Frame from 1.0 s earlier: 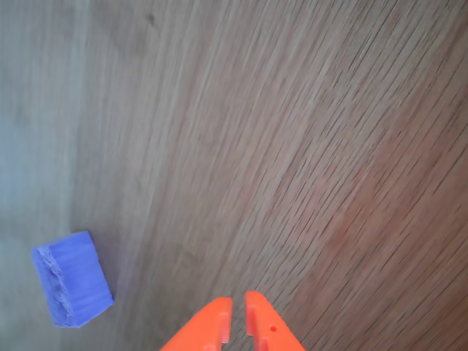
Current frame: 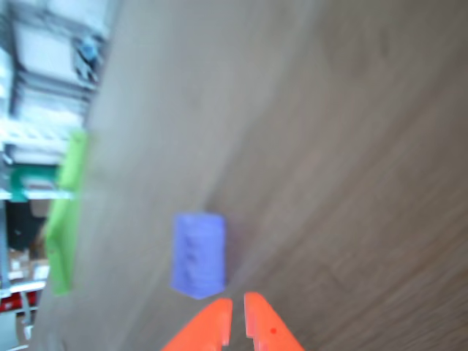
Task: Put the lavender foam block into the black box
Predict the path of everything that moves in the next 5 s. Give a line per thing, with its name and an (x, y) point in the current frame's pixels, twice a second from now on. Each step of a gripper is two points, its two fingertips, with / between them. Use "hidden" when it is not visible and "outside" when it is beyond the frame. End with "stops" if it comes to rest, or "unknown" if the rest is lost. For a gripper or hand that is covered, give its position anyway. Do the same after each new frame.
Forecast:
lavender foam block: (199, 254) (199, 227) (199, 199) (199, 172) (191, 178) (184, 184) (175, 203) (163, 241) (152, 279) (167, 286) (189, 286)
orange robot gripper: (227, 300)/(249, 294) (225, 300)/(249, 294) (224, 300)/(248, 294) (222, 300)/(248, 295) (164, 303)/(248, 296) (106, 305)/(248, 298) (71, 307)/(249, 298) (72, 306)/(249, 297) (73, 305)/(249, 296) (99, 304)/(249, 296) (130, 303)/(249, 296)

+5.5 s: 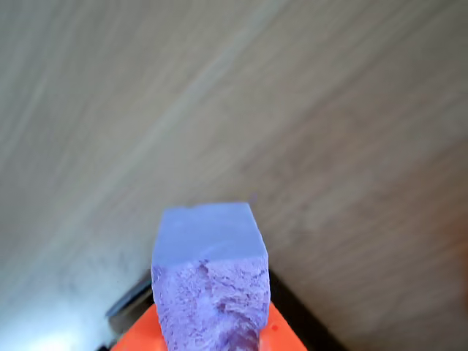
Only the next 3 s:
lavender foam block: (211, 285) (204, 285) (197, 284) (205, 251) (223, 195) hidden hidden
orange robot gripper: (162, 301)/(249, 296) (154, 299)/(249, 294) (146, 296)/(249, 293) (145, 296)/(249, 294) (148, 298)/(248, 298) (214, 304)/(248, 299) (227, 300)/(249, 294)

